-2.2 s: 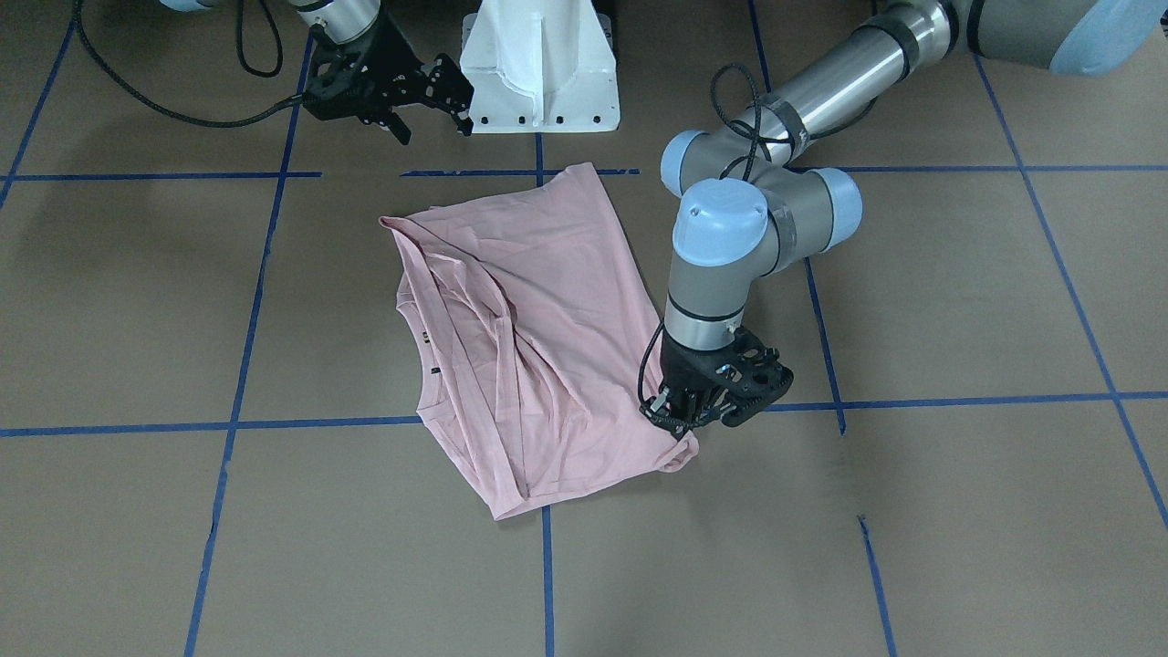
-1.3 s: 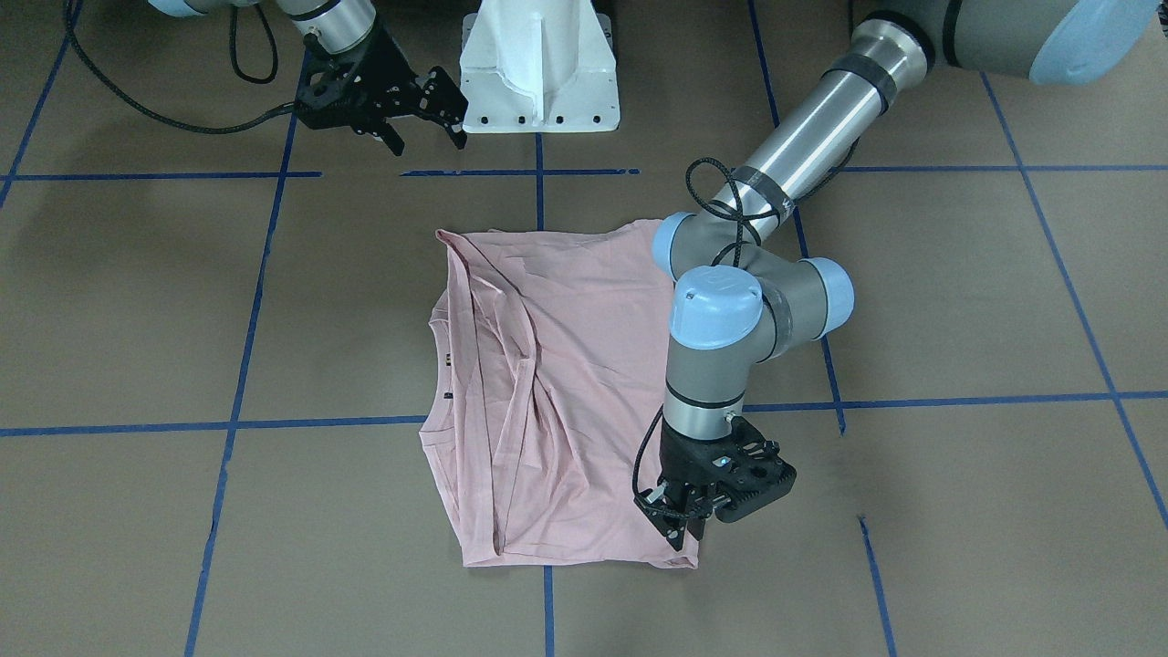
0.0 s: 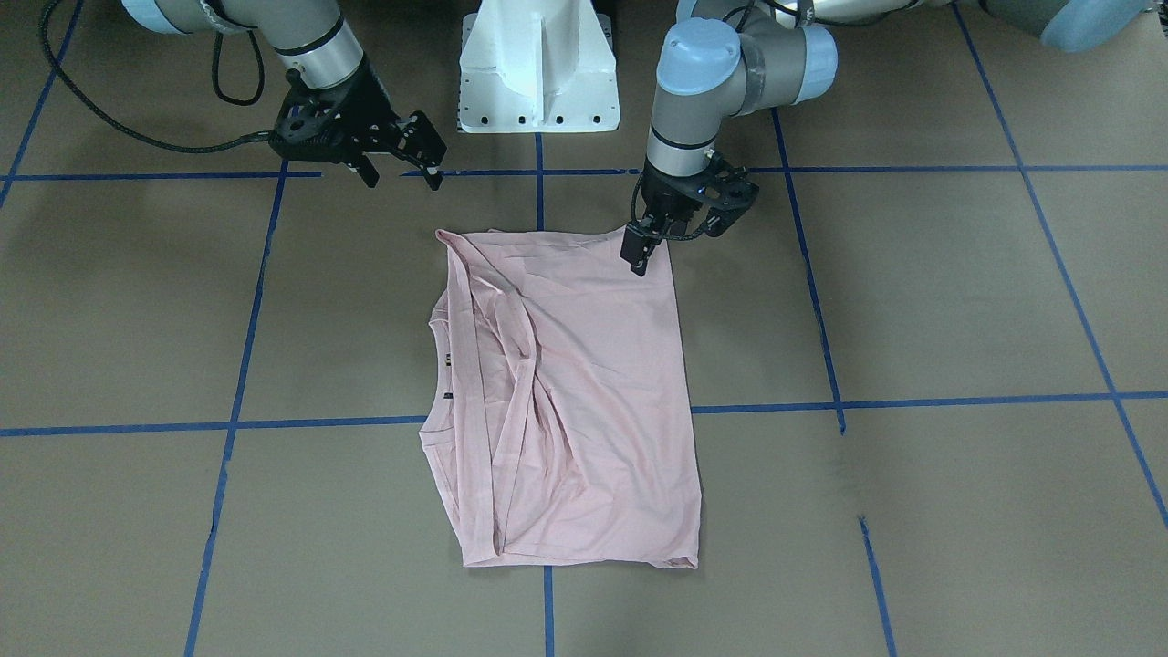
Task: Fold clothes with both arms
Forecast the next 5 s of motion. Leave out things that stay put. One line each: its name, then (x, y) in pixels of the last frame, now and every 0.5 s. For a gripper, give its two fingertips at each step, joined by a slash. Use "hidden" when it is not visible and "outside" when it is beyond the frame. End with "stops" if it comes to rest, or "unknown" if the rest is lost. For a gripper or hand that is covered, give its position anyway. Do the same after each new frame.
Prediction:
robot's left gripper: (676, 243)/(639, 276) (662, 218)/(627, 252) (668, 213)/(636, 246) (660, 221)/(641, 240) (647, 215)/(638, 224) stops
robot's right gripper: (438, 187)/(379, 186) (437, 188)/(379, 186) (438, 186)/(380, 185) (438, 186)/(379, 185) (437, 187)/(379, 186) (438, 192)/(381, 189) (483, 248)/(431, 228) (497, 256)/(446, 234) (508, 261)/(459, 238) (511, 261)/(464, 239) (505, 260)/(468, 243)

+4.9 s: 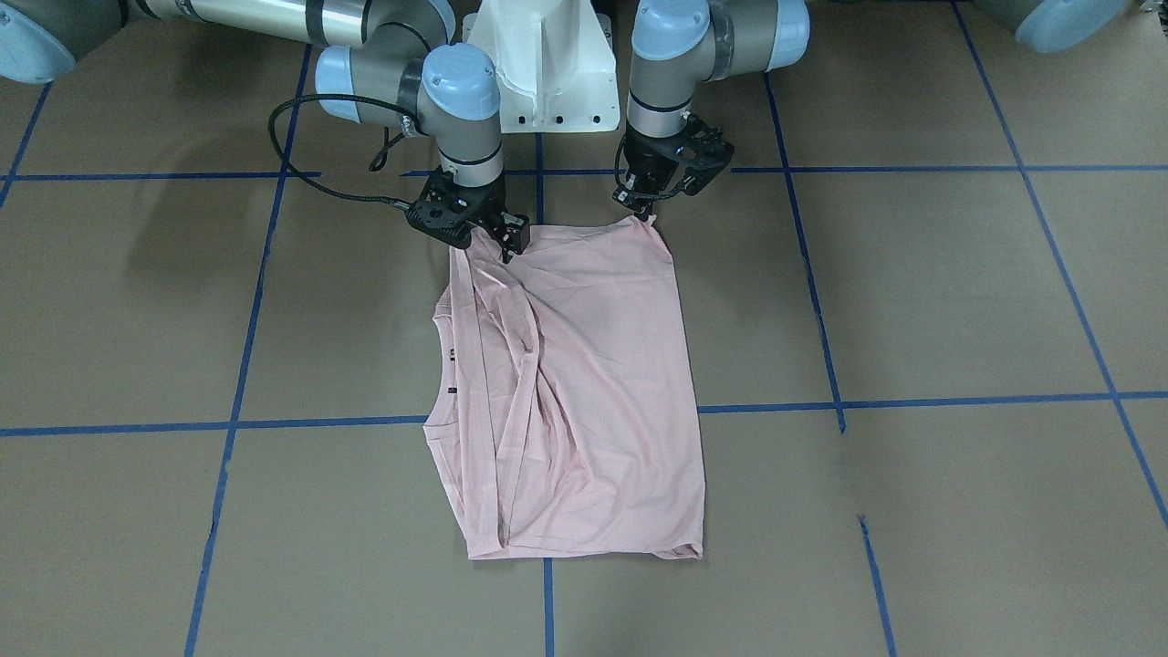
pink shirt: (566, 389) (566, 389) (563, 377) (559, 356) (557, 340) (559, 338) (559, 364) (560, 389) (556, 403) (549, 413) (544, 422)
robot's left gripper: (642, 219)/(642, 220) (641, 219)/(640, 219) (639, 218)/(639, 219) (636, 194)/(635, 195) (629, 154)/(628, 155) (636, 169)/(635, 170) (655, 238)/(655, 239) (650, 283)/(650, 284) (656, 319)/(655, 320) (700, 436)/(698, 439) (774, 486)/(743, 520)
robot's right gripper: (506, 260)/(467, 242) (492, 255)/(488, 254) (496, 255)/(493, 254) (488, 225)/(486, 224) (493, 192)/(490, 191) (480, 218)/(477, 216) (475, 292)/(473, 291) (491, 380)/(488, 379) (493, 434)/(491, 432) (482, 473)/(470, 465) (451, 544)/(397, 509)

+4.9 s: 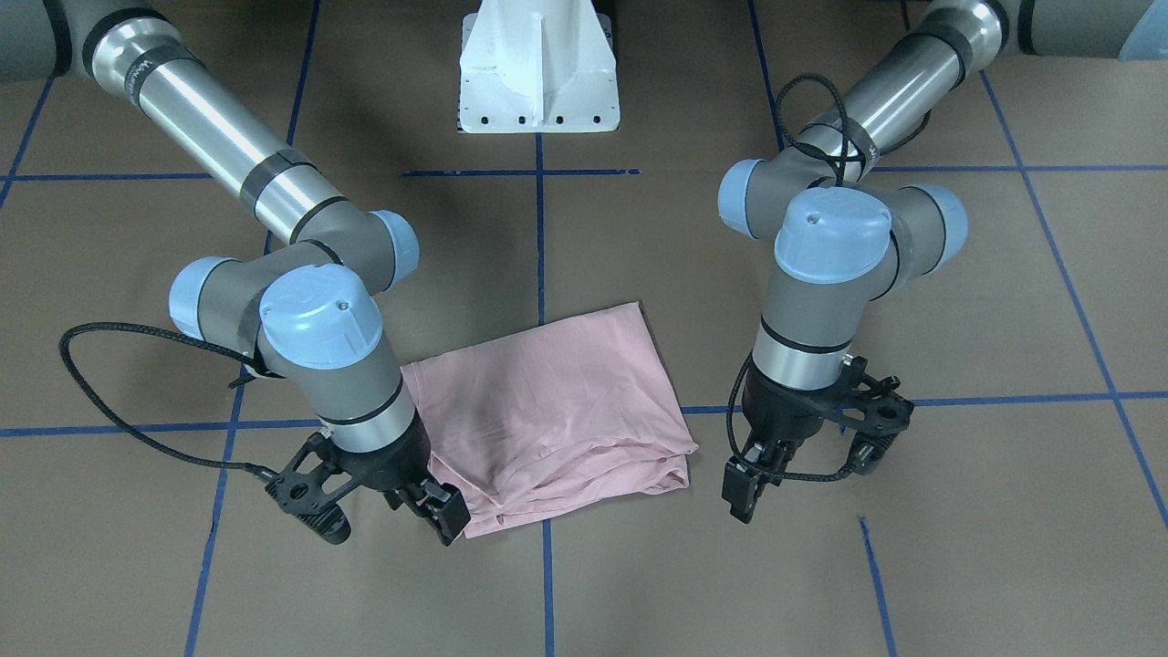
robot's left gripper: (767, 485)/(741, 515) (807, 474)/(758, 516) (983, 464)/(920, 491) outside/(1111, 413) outside outside outside outside outside outside outside
robot's right gripper: (452, 536)/(409, 508) (442, 539)/(373, 512) (201, 519)/(104, 510) outside outside outside outside outside outside outside outside

